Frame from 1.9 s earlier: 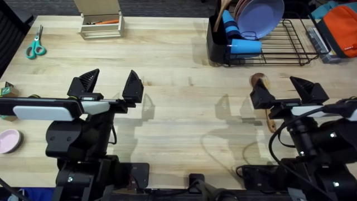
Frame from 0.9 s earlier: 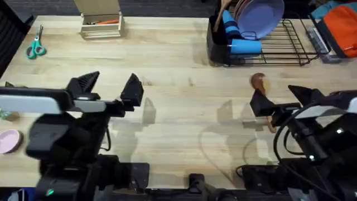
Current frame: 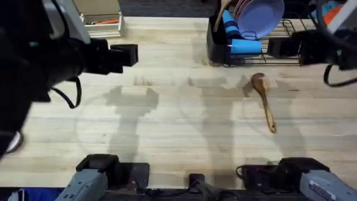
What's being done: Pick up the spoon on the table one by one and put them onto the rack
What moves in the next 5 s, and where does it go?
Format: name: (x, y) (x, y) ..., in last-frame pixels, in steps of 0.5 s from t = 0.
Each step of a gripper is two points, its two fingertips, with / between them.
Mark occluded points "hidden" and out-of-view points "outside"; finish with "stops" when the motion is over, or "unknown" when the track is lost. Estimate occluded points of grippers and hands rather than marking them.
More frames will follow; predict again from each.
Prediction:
wooden spoon: (264, 99) (264, 99) (264, 99) (264, 99) (264, 99) (264, 99) (264, 99) (263, 99) (264, 102) (268, 102) (274, 82)
left gripper: (107, 50)/(137, 50) (106, 37)/(134, 38) stops
right gripper: (268, 45)/(299, 44) (272, 40)/(300, 39) (272, 43)/(300, 41) (270, 52)/(298, 49) (257, 73)/(284, 70) (245, 93)/(270, 90) (245, 95)/(268, 93) (252, 96)/(266, 94) (260, 98)/(266, 98) (264, 98)/(270, 97) (270, 82)/(277, 81)

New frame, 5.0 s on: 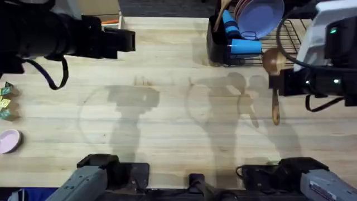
wooden spoon: (274, 82) (273, 34) (263, 6) (240, 8) (230, 12) (227, 16) (223, 19) (220, 18) stops
right gripper: (270, 82)/(277, 81) (269, 33)/(276, 34) (260, 6)/(267, 7) (238, 9)/(244, 10) (228, 16)/(234, 17) (222, 24)/(228, 26) (218, 29)/(225, 30) (213, 29)/(227, 32) (208, 31)/(230, 34) (206, 35)/(232, 38) (210, 42)/(236, 43)

